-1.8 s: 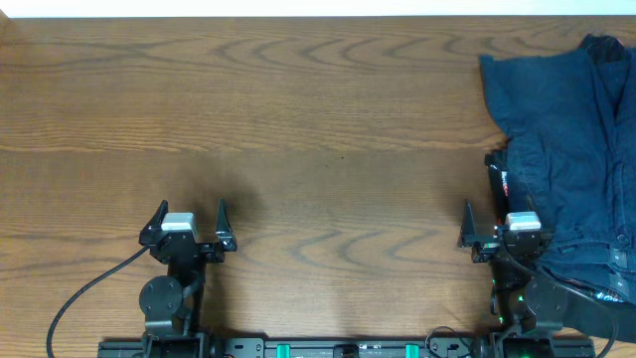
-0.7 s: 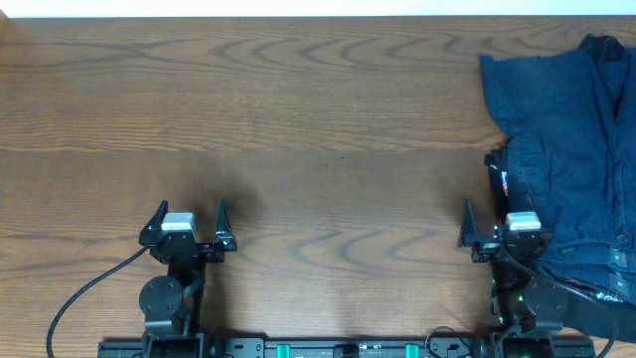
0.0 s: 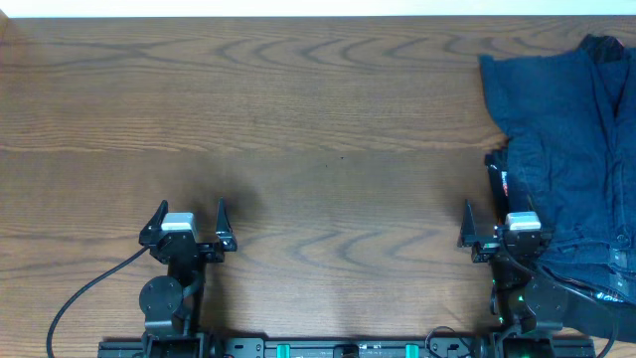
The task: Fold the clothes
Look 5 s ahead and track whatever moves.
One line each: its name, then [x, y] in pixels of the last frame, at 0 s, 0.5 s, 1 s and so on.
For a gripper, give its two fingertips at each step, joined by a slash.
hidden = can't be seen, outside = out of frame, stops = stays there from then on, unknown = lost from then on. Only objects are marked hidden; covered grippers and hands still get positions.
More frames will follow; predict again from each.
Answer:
dark blue shorts: [578, 159] [578, 159] [578, 159] [578, 159] [578, 159] [578, 159] [579, 156] [580, 150] [549, 146] [458, 142] [428, 142]
robot's left gripper: [168, 202]/[221, 201] [168, 202]/[221, 201] [169, 204]/[221, 201] [169, 201]/[222, 196] [183, 186]/[233, 181] [188, 187]/[237, 183] [188, 187]/[237, 183] [188, 187]/[237, 183] [188, 187]/[237, 183] [188, 187]/[237, 182] [204, 187]/[250, 184]
robot's right gripper: [467, 200]/[524, 196] [467, 200]/[525, 196] [470, 200]/[527, 199] [488, 177]/[547, 181] [492, 129]/[545, 132] [503, 137]/[533, 140] [524, 144]/[524, 144] [546, 103]/[546, 103] [475, 108]/[475, 108] [328, 150]/[328, 150] [353, 109]/[392, 94]

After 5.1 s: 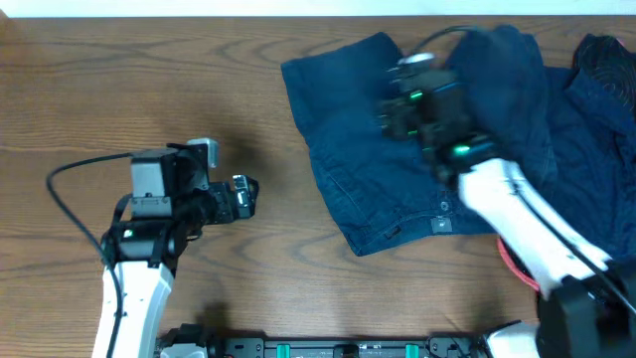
dark blue shorts: [425, 142] [425, 142] [425, 141] [397, 145] [301, 139] [276, 137] [275, 137] [275, 137] [275, 137] [308, 155] [308, 155]
robot's left gripper: [214, 189]/[258, 186] [294, 222]/[333, 209] [361, 240]/[379, 230] [310, 228]/[310, 228] [155, 120]/[172, 101] [203, 217]/[239, 184] [246, 278]/[285, 250] [250, 281]/[289, 252] [248, 279]/[287, 251] [262, 283]/[297, 254] [281, 279]/[298, 266]
robot's right gripper: [383, 104]/[428, 93] [469, 127]/[521, 134] [470, 129]/[522, 136] [471, 132]/[523, 139] [468, 133]/[519, 139] [457, 145]/[491, 150] [437, 153]/[470, 158] [406, 147]/[431, 154] [431, 161]/[431, 161] [477, 183]/[477, 183] [479, 179]/[479, 179]

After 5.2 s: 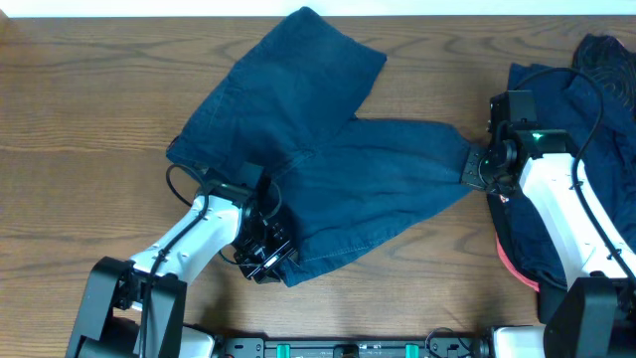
dark blue shorts: [308, 155] [308, 155] [288, 143] [282, 142] [282, 141] [283, 140] [281, 150] [280, 166] [282, 171] stops
robot's left gripper: [281, 279]/[297, 265] [270, 275]/[270, 274] [207, 227]/[207, 227] [207, 271]/[228, 249] [244, 270]/[257, 248] [246, 247]/[247, 246] [236, 276]/[237, 275] [227, 272]/[227, 271] [221, 274]/[222, 273] stops
robot's right gripper: [479, 179]/[479, 179] [475, 180]/[475, 180] [425, 187]/[425, 187] [428, 189]/[428, 189] [430, 187]/[430, 187] [430, 188]/[430, 188] [431, 202]/[431, 202] [439, 184]/[441, 184] [415, 194]/[460, 221] [412, 245]/[438, 274] [415, 243]/[423, 256]

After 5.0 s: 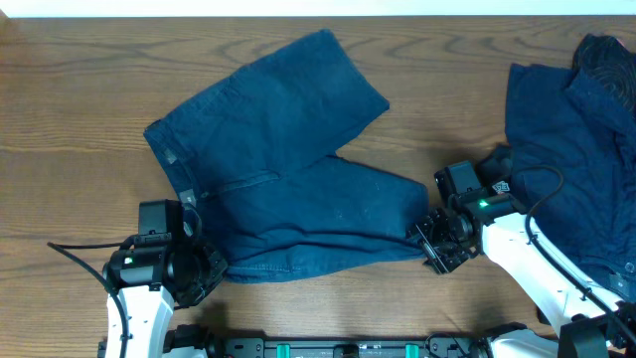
dark blue shorts: [282, 171] [284, 164] [298, 150] [303, 129] [295, 124] [288, 124] [280, 128] [280, 128] [280, 128] [283, 132] [301, 158]
robot's left gripper: [221, 272]/[222, 272] [235, 272]/[235, 271] [260, 273]/[261, 273] [226, 203]/[227, 202] [203, 167]/[203, 166] [187, 154]/[187, 152] [147, 154]/[153, 126] [181, 149]/[197, 130] [188, 156]/[207, 140] [190, 161]/[209, 145] [208, 192]/[221, 183]
robot's right gripper: [411, 241]/[423, 259] [443, 225]/[443, 225] [466, 136]/[466, 136] [408, 37]/[408, 37] [372, 27]/[372, 27] [354, 32]/[354, 32] [332, 46]/[375, 33] [386, 86]/[422, 84] [368, 115]/[397, 115] [377, 112]/[379, 112] [419, 175]/[419, 175]

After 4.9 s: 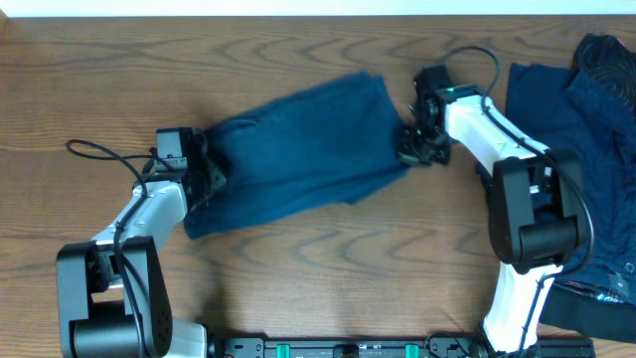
dark blue shorts: [298, 155] [317, 170] [320, 169] [319, 167] [313, 165] stops
robot's left gripper: [203, 190]/[217, 179] [199, 176]/[217, 165] [194, 165]/[219, 151] [208, 159]/[210, 159] stops
robot's right gripper: [411, 167]/[411, 167] [433, 156]/[443, 159] [440, 153]/[460, 159] [446, 146]/[465, 152] [462, 177]/[464, 178] [426, 165]/[431, 167] [413, 160]/[419, 161] [432, 176]/[432, 176] [428, 170]/[437, 172] [422, 178]/[430, 181] [421, 165]/[431, 169]

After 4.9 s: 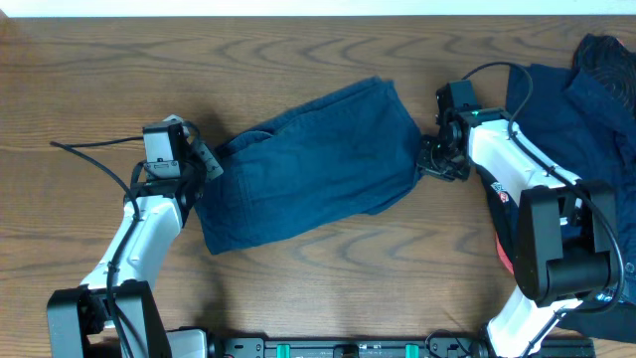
dark blue shorts: [309, 165] [309, 165] [309, 169] [309, 169] [319, 171] [321, 171] stops
robot's left gripper: [205, 158]/[206, 157] [205, 158]/[206, 157] [199, 161]/[200, 161] [185, 167]/[188, 165] [196, 162]/[204, 155] [206, 163]/[215, 157] [229, 175]/[239, 170] [230, 193]/[244, 186] stops
robot's right gripper: [422, 167]/[431, 171] [424, 167]/[430, 168] [430, 175]/[430, 175] [438, 182]/[438, 182] [446, 175]/[454, 178] [421, 141]/[424, 142] [430, 187]/[430, 187] [452, 191]/[452, 191] [396, 131]/[400, 130] [343, 172]/[346, 171] [410, 164]/[417, 163]

